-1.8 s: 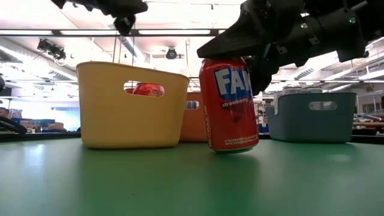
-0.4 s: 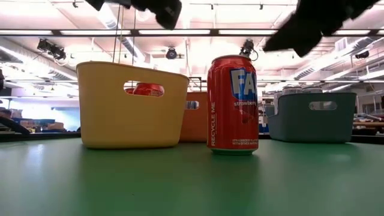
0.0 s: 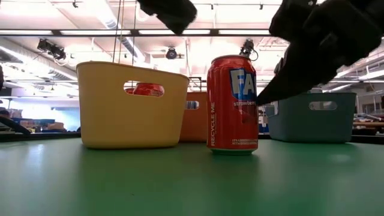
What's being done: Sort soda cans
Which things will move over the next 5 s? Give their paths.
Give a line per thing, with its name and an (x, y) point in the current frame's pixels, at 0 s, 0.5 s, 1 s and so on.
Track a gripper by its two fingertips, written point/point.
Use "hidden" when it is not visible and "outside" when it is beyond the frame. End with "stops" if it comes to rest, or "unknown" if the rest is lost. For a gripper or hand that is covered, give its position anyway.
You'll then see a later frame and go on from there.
red strawberry Fanta can: (232, 105) (210, 104) (208, 104) (209, 98) (209, 91) (197, 59) (150, 39) hidden hidden hidden hidden
robot's left gripper: (193, 18)/(193, 18) (196, 38)/(192, 31) (208, 58)/(202, 30) (217, 77)/(210, 51) (217, 89)/(208, 72) (212, 49)/(205, 28) (157, 11)/outside (112, 62)/(116, 53) (113, 87)/(119, 80) (111, 93)/(117, 89) (110, 94)/(115, 89)
robot's right gripper: (257, 100)/(256, 101) (238, 118)/(238, 118) (236, 114)/(236, 114) stops

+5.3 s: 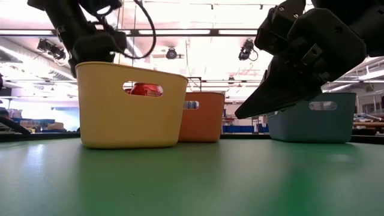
yellow plastic bin: (131, 106) (131, 106) (131, 106) (130, 106) (126, 107) (120, 109) (122, 109) (120, 109) (111, 110) (103, 110) (101, 110)
robot's left gripper: (108, 101)/(115, 97) (115, 92)/(119, 89) (130, 59)/(130, 55) (126, 33)/(124, 31) (111, 75)/(111, 75) (88, 107)/(88, 107) (84, 79)/(84, 79) (115, 73)/(115, 73) (106, 86)/(106, 86) (90, 103)/(90, 103) (91, 83)/(91, 83)
robot's right gripper: (237, 115)/(237, 115) (237, 115)/(237, 115) (209, 98)/(209, 98) (199, 97)/(199, 97) (176, 107)/(176, 108) (159, 103)/(159, 103) (172, 103)/(172, 103) (172, 102)/(172, 102) (165, 95)/(165, 95) (180, 82)/(180, 82) (258, 62)/(259, 63)

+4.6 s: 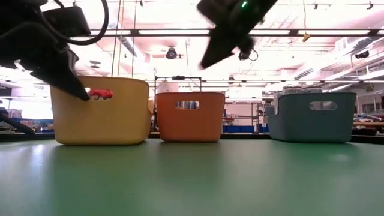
yellow plastic bin: (101, 110) (101, 110) (101, 110) (101, 110) (101, 110) (101, 110) (101, 110) (101, 110) (101, 110) (101, 111) (110, 114)
teal plastic bin: (313, 118) (313, 118) (313, 118) (312, 117) (300, 115) (285, 114) (268, 114) (260, 116) stops
robot's left gripper: (89, 100)/(89, 100) (92, 77)/(92, 77) (93, 58)/(93, 58) (93, 58)/(93, 58) (94, 58)/(94, 58) (94, 58)/(94, 58) (94, 58)/(94, 58) (94, 58)/(94, 58) (90, 58)/(90, 58) (79, 105)/(79, 105) (90, 110)/(90, 110)
robot's right gripper: (197, 70)/(197, 70) (268, 63)/(270, 63) (289, 87)/(291, 85) (290, 104)/(290, 103) (273, 104)/(273, 103) (253, 97)/(253, 97) (236, 106)/(236, 106) (230, 102)/(230, 102) (228, 100)/(230, 99) (222, 80)/(224, 80) (222, 80)/(224, 80)

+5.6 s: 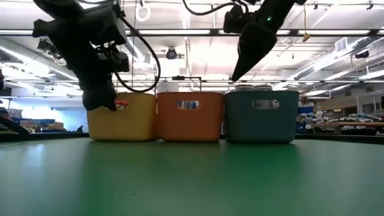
robot's left gripper: (117, 109)/(117, 109) (117, 106)/(117, 106) (115, 99)/(115, 99) (115, 102)/(115, 102) (118, 77)/(118, 77) (129, 30)/(129, 30) (125, 24)/(125, 24) (119, 20)/(119, 20) (108, 36)/(108, 36) (105, 61)/(105, 61) (106, 60)/(106, 59)
robot's right gripper: (233, 80)/(233, 80) (241, 65)/(242, 67) (243, 64)/(242, 66) (242, 64)/(241, 65) (241, 66)/(240, 67) (234, 72)/(234, 72) (280, 59)/(280, 59) (302, 52)/(302, 52) (295, 64)/(295, 64) (291, 75)/(291, 75) (290, 81)/(290, 81)

